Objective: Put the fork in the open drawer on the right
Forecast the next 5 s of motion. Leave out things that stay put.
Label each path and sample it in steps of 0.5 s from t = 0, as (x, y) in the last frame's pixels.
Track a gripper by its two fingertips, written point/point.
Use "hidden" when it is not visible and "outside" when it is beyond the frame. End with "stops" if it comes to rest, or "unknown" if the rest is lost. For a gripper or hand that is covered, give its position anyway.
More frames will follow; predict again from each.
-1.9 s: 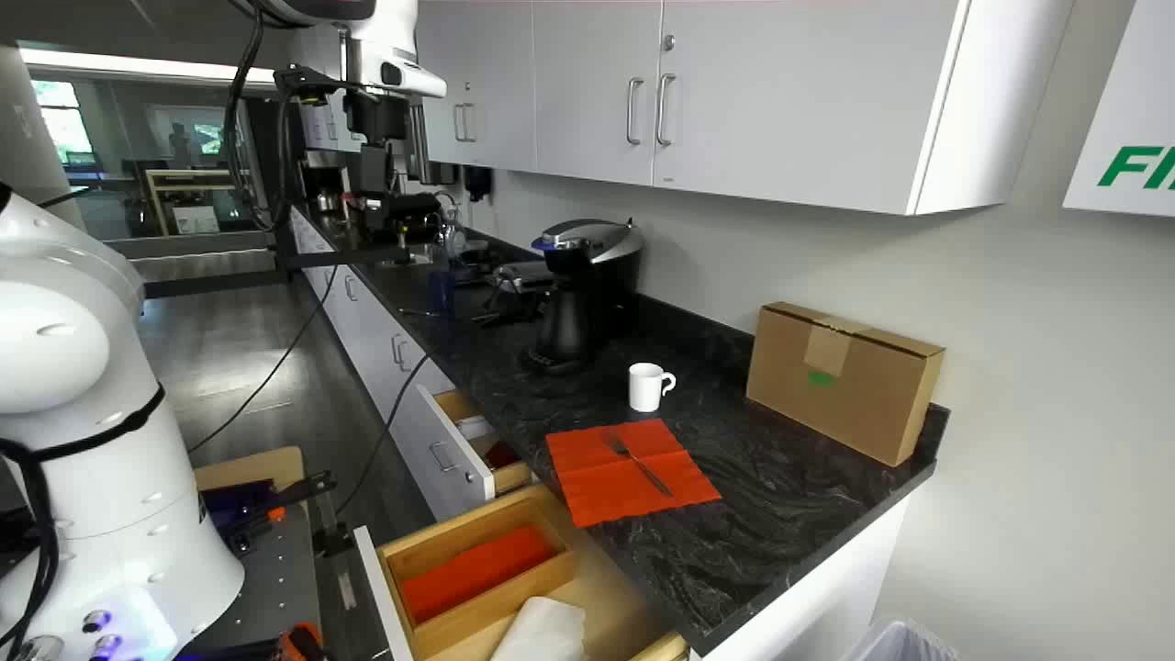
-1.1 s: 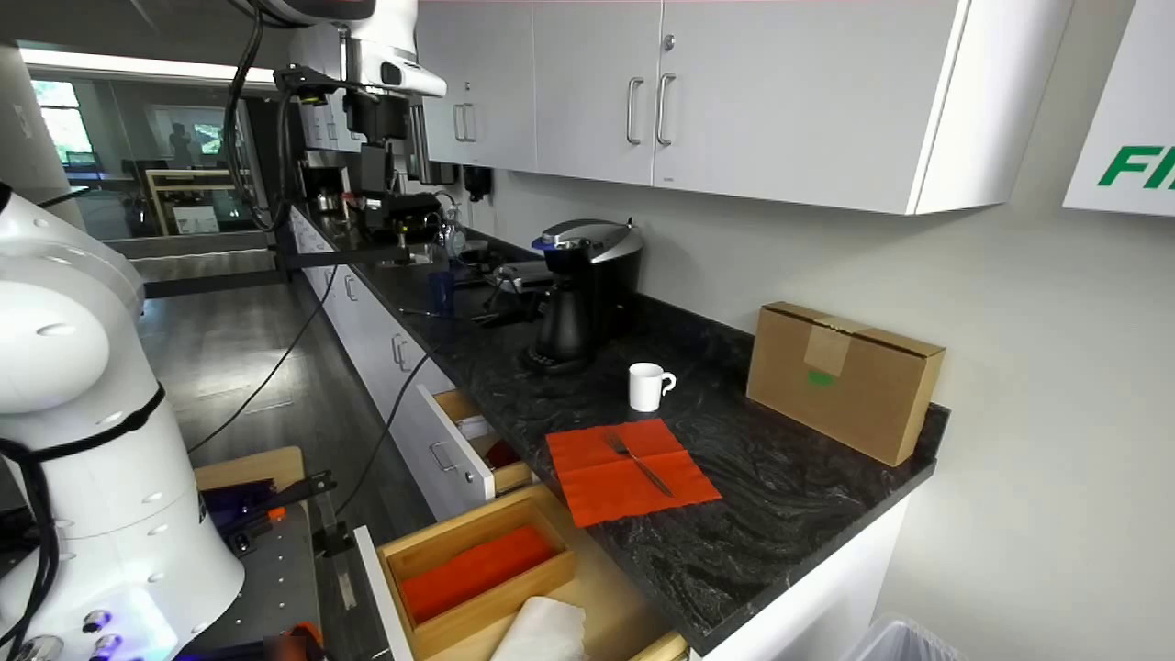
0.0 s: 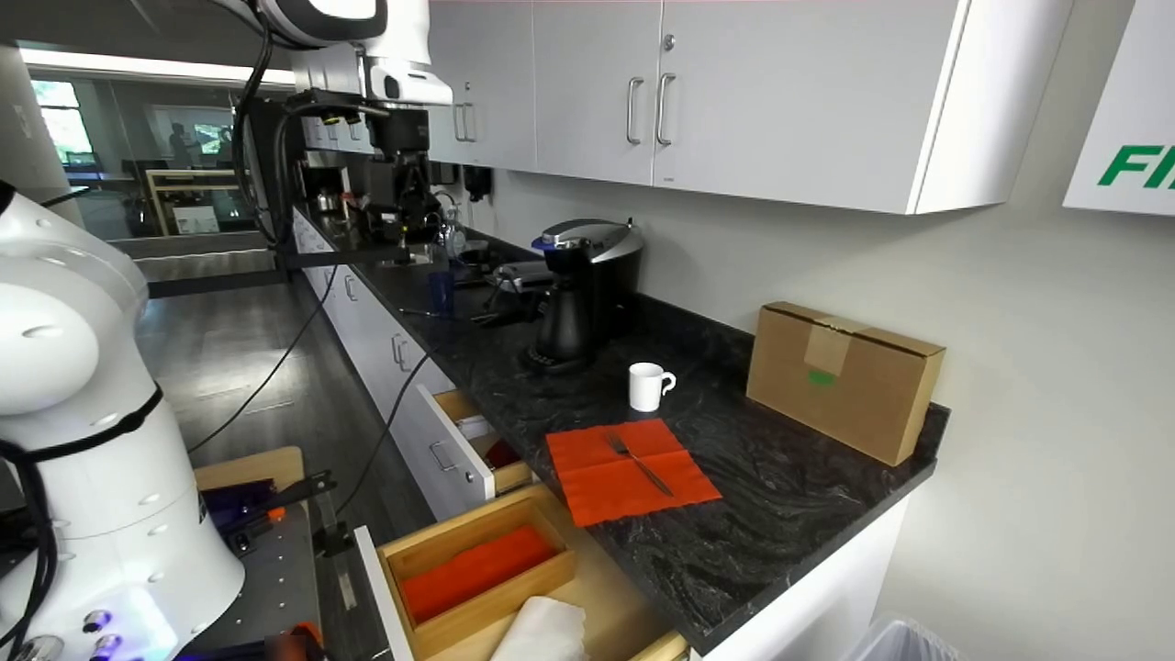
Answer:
gripper: (399, 239)/(419, 226) (399, 245)/(439, 231) (404, 268)/(452, 251) (404, 270)/(452, 253) (426, 273)/(473, 254) (516, 320)/(565, 297) (556, 330)/(608, 312) (586, 343)/(635, 328) (579, 362)/(625, 350) (583, 371)/(629, 358) (585, 375)/(631, 361)

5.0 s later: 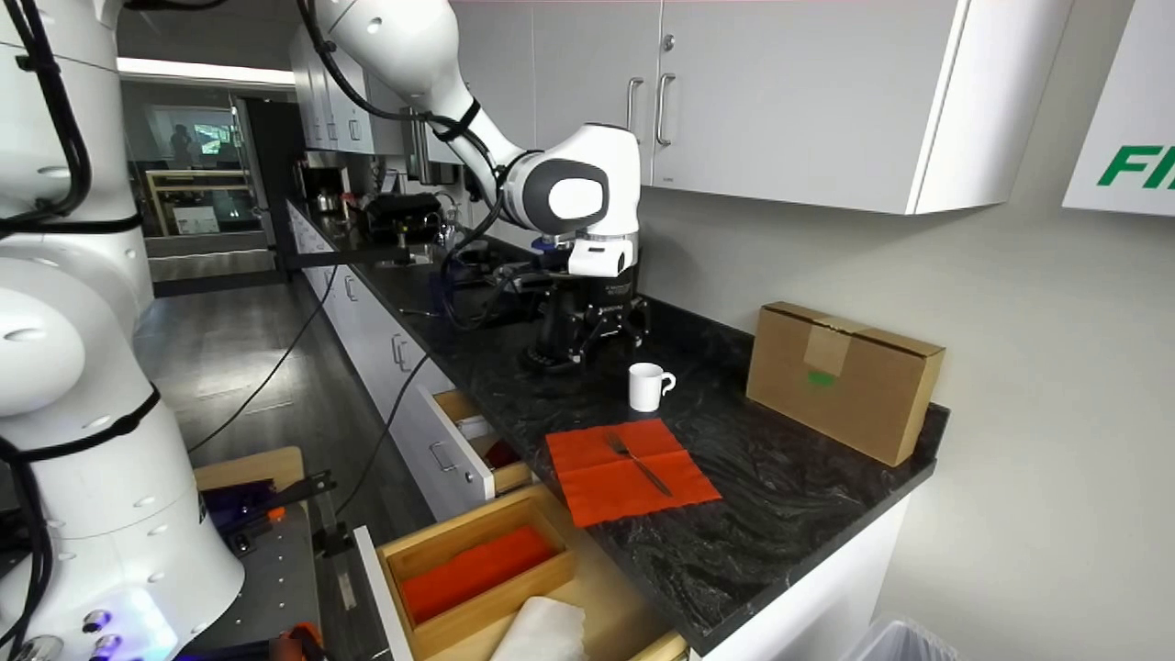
gripper: (585, 375)/(631, 361) (587, 384)/(633, 371) (609, 412)/(654, 399) (616, 449)/(660, 439) (620, 452)/(663, 442) (615, 465)/(659, 455) (615, 477)/(657, 466) (647, 468)/(687, 454) (636, 469)/(676, 461) (637, 469)/(678, 462) (630, 455)/(671, 448)

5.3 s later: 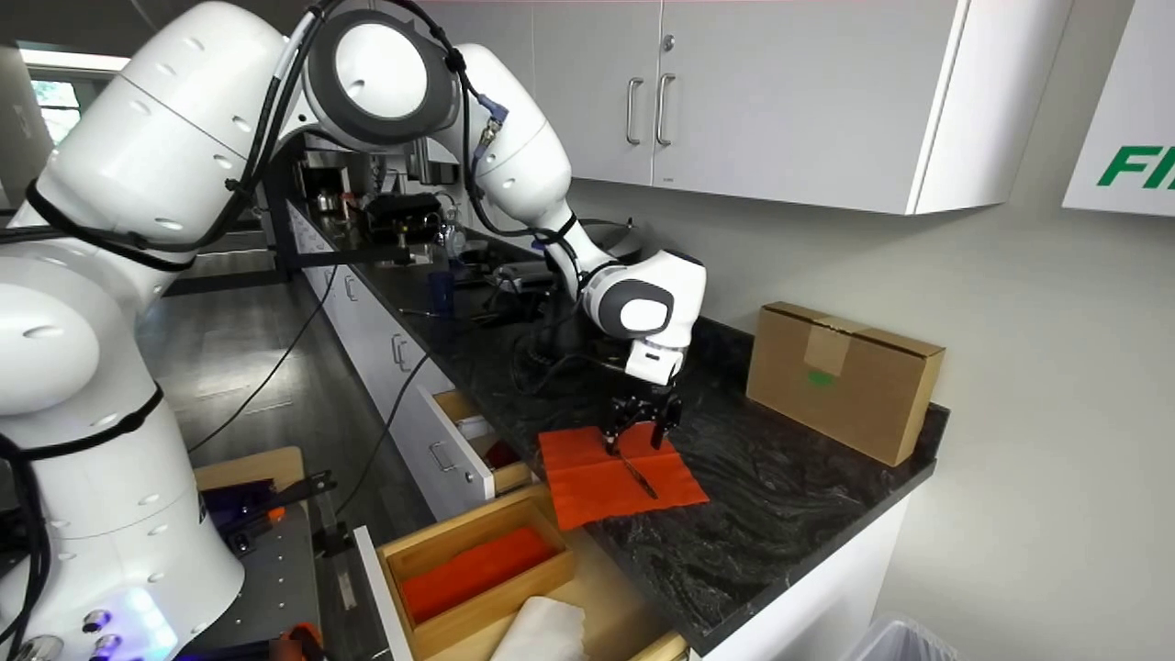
gripper: (614, 454)/(656, 448) (597, 473)/(639, 466) (599, 477)/(641, 466) (602, 469)/(644, 456) (600, 471)/(643, 458) (601, 475)/(642, 464) (612, 477)/(631, 471) (620, 476)/(624, 475) (623, 474)/(627, 473) (625, 460)/(630, 458) (603, 454)/(608, 454)

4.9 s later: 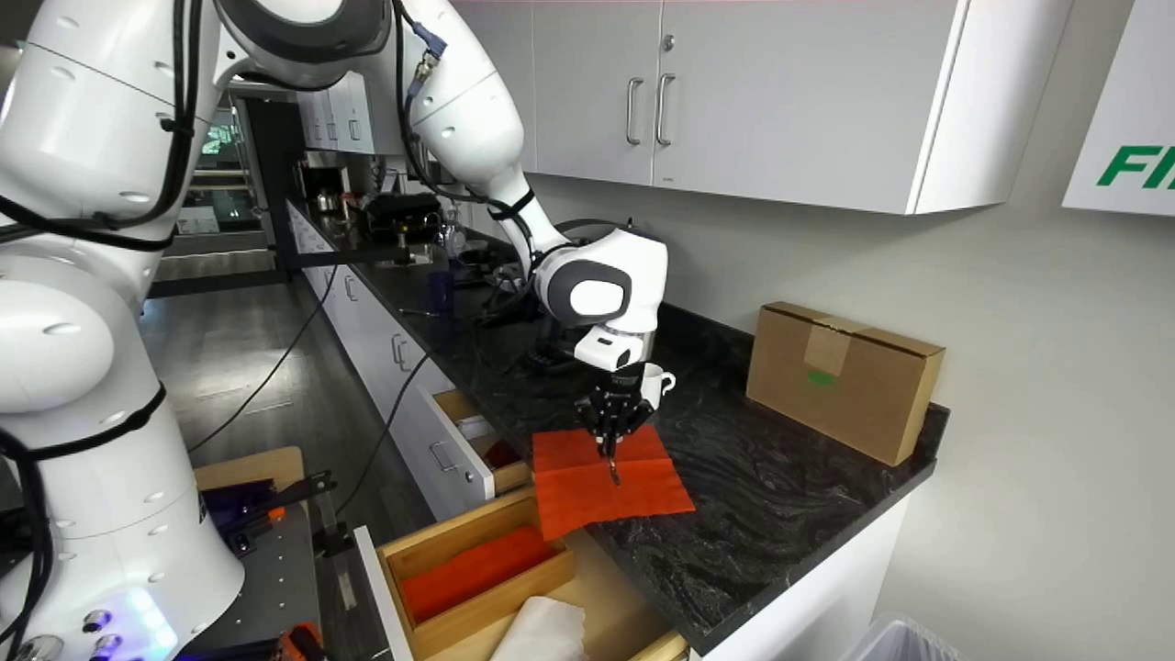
metal fork: (610, 455) (581, 457) (553, 459) (516, 461) (485, 469) (469, 481) (464, 484) (467, 479) (472, 484) (481, 515) (489, 545)
gripper: (605, 455)/(610, 455) (583, 451)/(588, 451) (556, 457)/(561, 459) (522, 457)/(526, 459) (485, 464)/(489, 467) (476, 491)/(480, 494) (468, 483)/(471, 486) (471, 476)/(474, 478) (478, 476)/(481, 478) (473, 475)/(482, 482) (465, 463)/(488, 483)

